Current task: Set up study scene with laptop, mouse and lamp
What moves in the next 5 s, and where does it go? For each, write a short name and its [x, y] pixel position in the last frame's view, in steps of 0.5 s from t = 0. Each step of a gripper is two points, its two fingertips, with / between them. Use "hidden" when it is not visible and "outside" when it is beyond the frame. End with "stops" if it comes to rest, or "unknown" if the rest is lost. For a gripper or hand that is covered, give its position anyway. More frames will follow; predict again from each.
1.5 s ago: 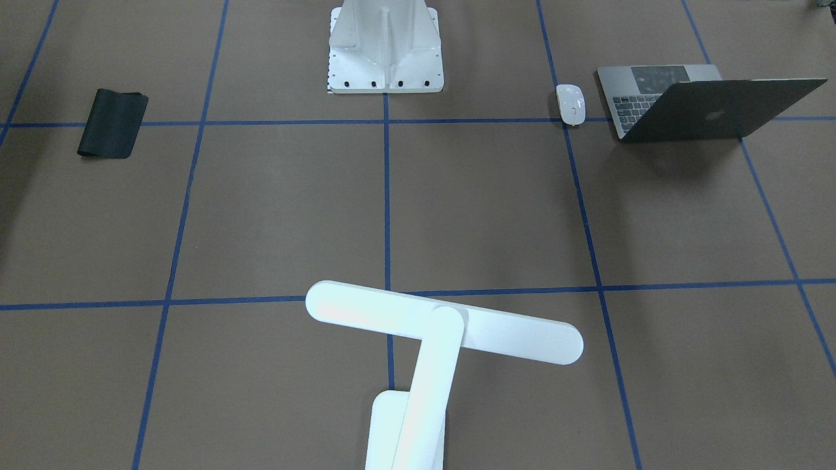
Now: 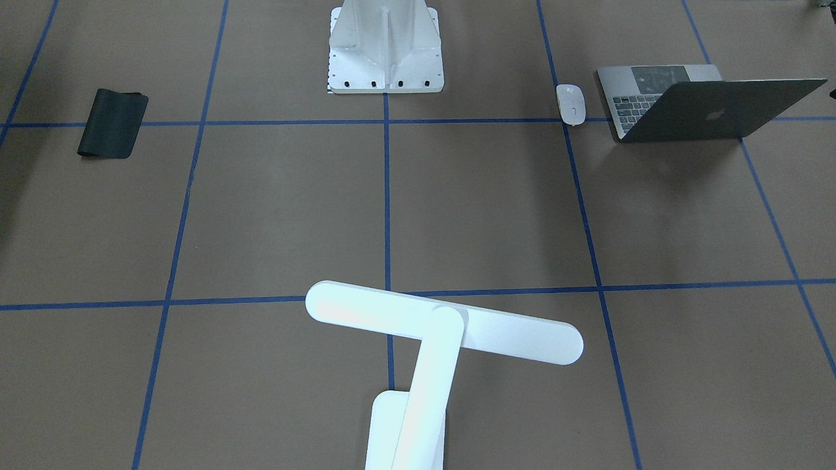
grey laptop: [698, 103] [698, 103] [698, 103] [698, 103] [698, 104] [698, 105] [695, 108] [664, 133] [633, 159] [580, 202] [516, 253]
robot's left gripper: outside/[835, 99] [817, 59]/[823, 93] [781, 67]/[789, 104] [751, 71]/[754, 109] [731, 82]/[733, 108] [721, 93]/[721, 95] [706, 86]/[706, 88] [684, 103]/[684, 105] [643, 137]/[643, 140] [569, 166]/[569, 169] [507, 230]/[507, 234]

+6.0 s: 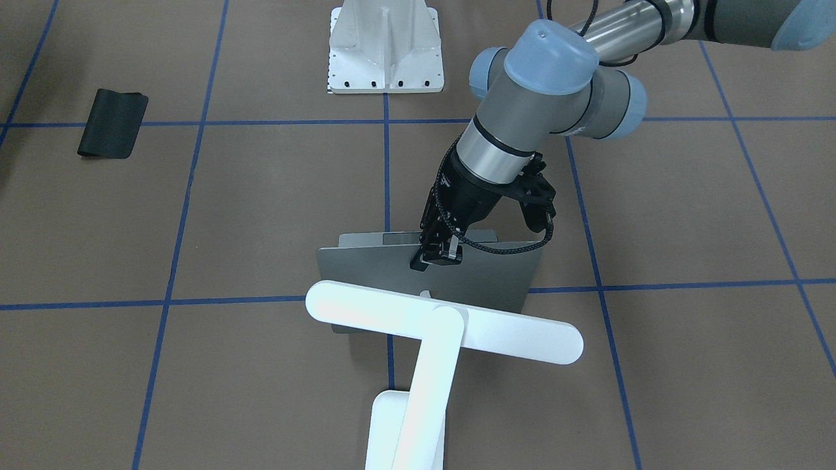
black mouse pad: [112, 124] [112, 124] [112, 124] [112, 124] [112, 124] [112, 124] [112, 124] [115, 123] [117, 123] [127, 127] [138, 142]
robot's left gripper: [417, 265]/[417, 268] [423, 255]/[422, 269] [500, 201]/[487, 233] [607, 178]/[576, 201] [755, 189]/[701, 198] [813, 183]/[752, 177] outside/[791, 155] outside/[812, 149] outside/[820, 146] outside/[825, 145] outside
robot's right gripper: outside outside outside outside outside [9, 149]/outside [72, 136]/[41, 143] [104, 124]/[71, 133] [125, 117]/[90, 123] [119, 117]/[115, 118] [117, 131]/[116, 131]

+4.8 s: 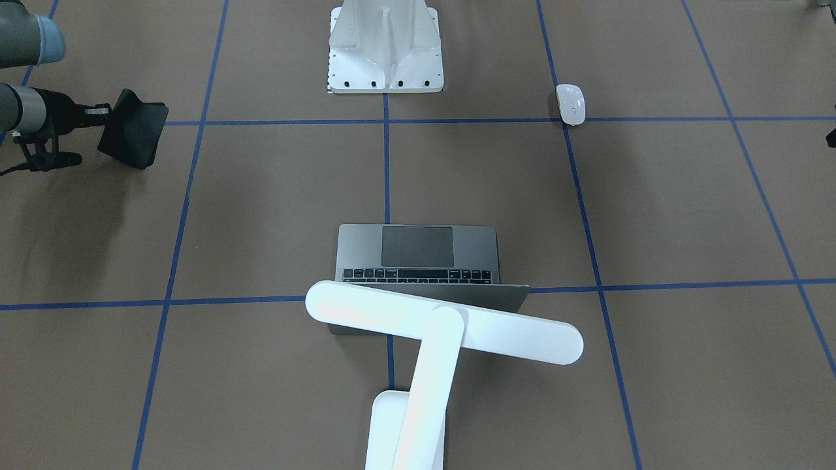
black mouse pad: [133, 131] [149, 165] [167, 199] [204, 222] [242, 245] [252, 256] [262, 267] stops
robot's left gripper: outside/[832, 144] outside outside outside outside outside outside/[802, 154] [700, 155]/[659, 160] [613, 138]/[572, 142] [597, 114]/[557, 116] [591, 102]/[553, 103]
robot's right gripper: [117, 122]/[116, 123] [129, 152]/[128, 152] [171, 178]/[170, 178] [212, 181]/[210, 181] [226, 206]/[214, 207] [219, 212]/[164, 209] [181, 208]/[119, 210] [98, 210]/[31, 219] [49, 213]/outside [34, 216]/outside [30, 218]/outside

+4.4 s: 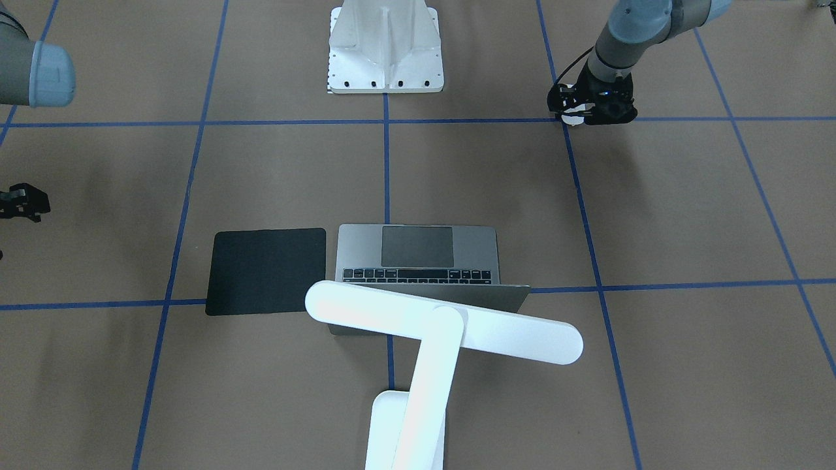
white computer mouse: [571, 104] [570, 105] [569, 106] [568, 108] [568, 111] [537, 123] [471, 145] [405, 168] [344, 192] [304, 221] [299, 241]
robot's left gripper: [598, 116]/[558, 118] [592, 103]/[553, 105] [583, 97]/[547, 98] [574, 98]/[549, 98] [576, 102]/[551, 101] [547, 114]/[522, 110] [490, 136]/[463, 130] [421, 161]/[392, 155] [354, 184]/[322, 181] [314, 213]/[283, 212] [313, 233]/[282, 232]
robot's right gripper: [35, 216]/outside [31, 218]/outside [28, 219]/outside [27, 219]/outside [24, 219]/outside [24, 220]/outside [31, 211]/outside [15, 206]/outside stops

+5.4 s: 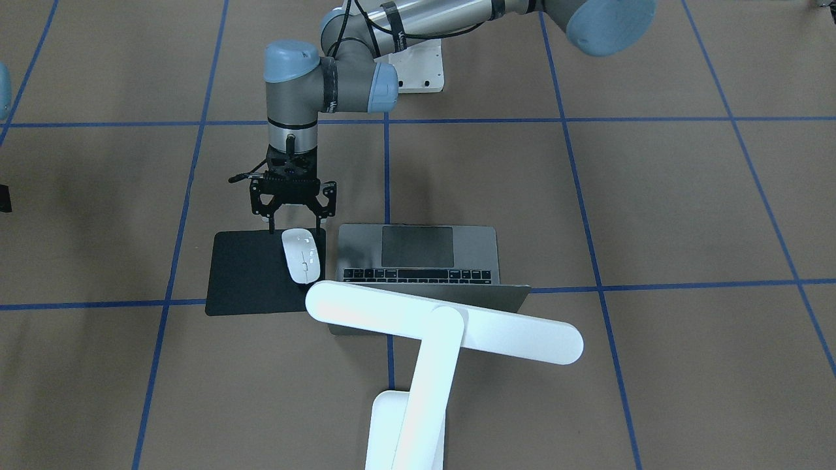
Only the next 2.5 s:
robot's left gripper: [313, 235]/[278, 234] [331, 196]/[281, 190] [462, 153]/[411, 148] [607, 181]/[553, 180] [765, 180]/[707, 179] outside/[815, 173]
robot's right gripper: [7, 205]/outside outside outside outside outside outside

